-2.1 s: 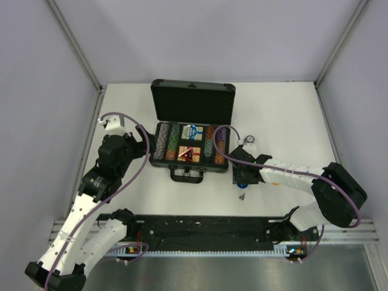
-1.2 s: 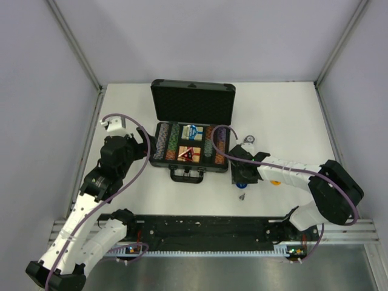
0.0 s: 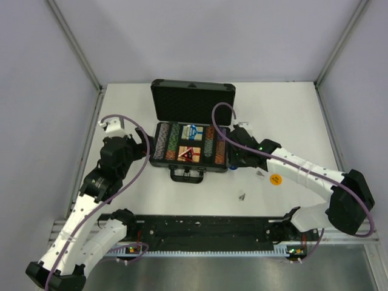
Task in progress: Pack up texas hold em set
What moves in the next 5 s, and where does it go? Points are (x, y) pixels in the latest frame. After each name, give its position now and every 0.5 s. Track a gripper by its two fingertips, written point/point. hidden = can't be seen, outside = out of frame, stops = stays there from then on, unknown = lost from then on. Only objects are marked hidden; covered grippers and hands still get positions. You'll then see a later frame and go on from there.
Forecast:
blue round blind button: (233, 165) (210, 146) (192, 135) (191, 134) (192, 134) stops
orange round blind button: (276, 179) (276, 179) (276, 179) hidden hidden (276, 179) (276, 179) (276, 179) (275, 179) (273, 178) (266, 169)
robot's left gripper: (132, 144)/(153, 138) (126, 147)/(148, 140) (121, 154)/(142, 146) (121, 156)/(142, 147) (121, 156)/(142, 147) (124, 155)/(145, 146) (132, 151)/(153, 145) stops
robot's right gripper: (229, 162)/(238, 161) (204, 142)/(214, 141) (188, 132)/(197, 130) (186, 131)/(196, 128) (184, 131)/(200, 126) (212, 132)/(230, 129) (262, 160)/(280, 166) (271, 177)/(286, 186) (269, 175)/(283, 182) (270, 175)/(279, 180) (268, 164)/(277, 168)

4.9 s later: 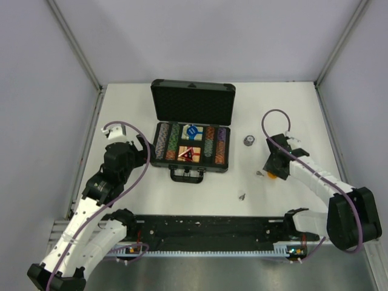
orange round blind button: (272, 173) (242, 150) hidden hidden hidden (186, 155) stops
small silver keys: (242, 196) (242, 196) (242, 196) (242, 196) (242, 196) (242, 196) (242, 196) (242, 196) (242, 196) (239, 192) (222, 169)
robot's left gripper: (133, 153)/(153, 146) (131, 153)/(152, 146) (125, 155)/(146, 147) (123, 156)/(143, 148) (122, 156)/(143, 148) (122, 157)/(143, 148) (125, 155)/(146, 147) (132, 153)/(152, 146) (133, 153)/(153, 146) (131, 153)/(151, 146) (129, 154)/(149, 146)
robot's right gripper: (270, 170)/(279, 175) (238, 146)/(248, 149) (190, 145)/(199, 144) (182, 149)/(191, 147) (182, 155)/(192, 152) (179, 152)/(193, 147) (214, 157)/(230, 155) (239, 191)/(251, 192) (237, 195)/(248, 196) (242, 194)/(243, 194) (223, 165)/(223, 165)

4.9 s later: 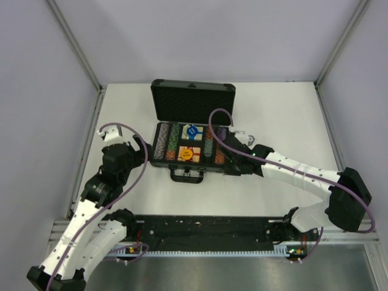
small silver keys: (226, 173) (198, 148) (185, 142) stops
robot's right gripper: (227, 170)/(227, 170) (198, 142)/(199, 142) (186, 139)/(188, 138) (183, 139)/(189, 138) (212, 132)/(220, 132) (252, 168)/(269, 171) (253, 169)/(269, 170) (248, 170)/(262, 170) (247, 175)/(260, 177) (248, 179)/(259, 180) (253, 177)/(257, 177)

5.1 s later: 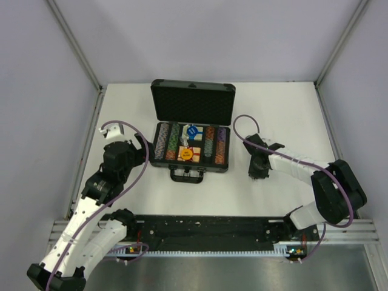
small silver keys: (255, 178) (245, 166) (209, 143) (192, 141) stops
robot's left gripper: (132, 152)/(152, 144) (131, 152)/(152, 144) (130, 153)/(150, 145) (131, 154)/(151, 146) (130, 154)/(150, 146) (141, 152)/(160, 148) (170, 144)/(187, 145) (171, 139)/(190, 139) (169, 137)/(188, 137) stops
robot's right gripper: (254, 177)/(256, 177) (243, 164)/(245, 165) (204, 142)/(206, 142) (189, 136)/(192, 136) (187, 139)/(196, 139) (202, 133)/(213, 134) (247, 143)/(265, 147) (243, 144)/(262, 147) (241, 139)/(255, 141) (245, 140)/(253, 141) (245, 140)/(252, 141)

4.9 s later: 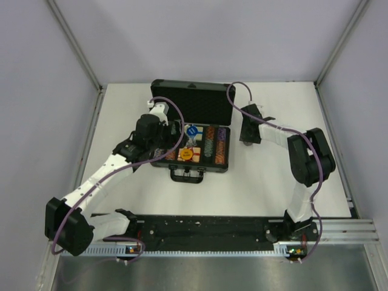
black and white poker chip: (249, 140) (247, 135) (246, 135) (230, 142) (219, 137) (216, 139) (213, 141) (212, 143) (212, 143) stops
robot's left gripper: (168, 138)/(188, 138) (167, 137)/(186, 137) (173, 138)/(191, 138) (189, 148)/(205, 148) (196, 142)/(209, 143) (206, 142)/(217, 141) (212, 143)/(219, 141) (212, 143)/(218, 140) (214, 143)/(217, 141) (214, 142)/(217, 141) (210, 148)/(213, 147)
robot's right gripper: (245, 140)/(252, 141) (245, 133)/(253, 135) (246, 132)/(254, 135) (226, 137)/(234, 141) (214, 135)/(222, 140) (212, 138)/(219, 144) (211, 139)/(218, 145) (211, 138)/(218, 144) (211, 140)/(217, 146) (209, 138)/(219, 147) (214, 132)/(230, 145)

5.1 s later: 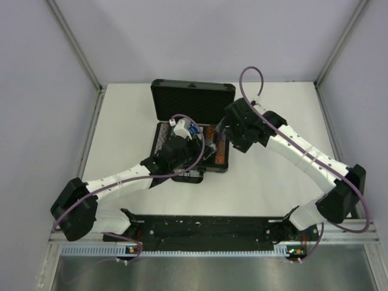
black and white poker chip: (211, 147) hidden hidden hidden hidden hidden (208, 159) stops
robot's left gripper: (210, 150)/(213, 149) (208, 152)/(211, 155) (207, 154)/(207, 158) (205, 154)/(205, 158) (206, 156)/(205, 160) (206, 155)/(206, 160) (206, 154)/(206, 162) (206, 150)/(207, 160) (204, 142)/(206, 150) (177, 118)/(192, 130) (159, 119)/(181, 122)
robot's right gripper: (218, 131)/(234, 144) (249, 135)/(267, 144) (257, 137)/(277, 145) (259, 138)/(279, 145) (263, 138)/(283, 147) (264, 139)/(283, 148) (265, 140)/(284, 149) (264, 141)/(283, 150) (259, 145)/(272, 150) (226, 155)/(230, 155) (209, 163)/(209, 163)

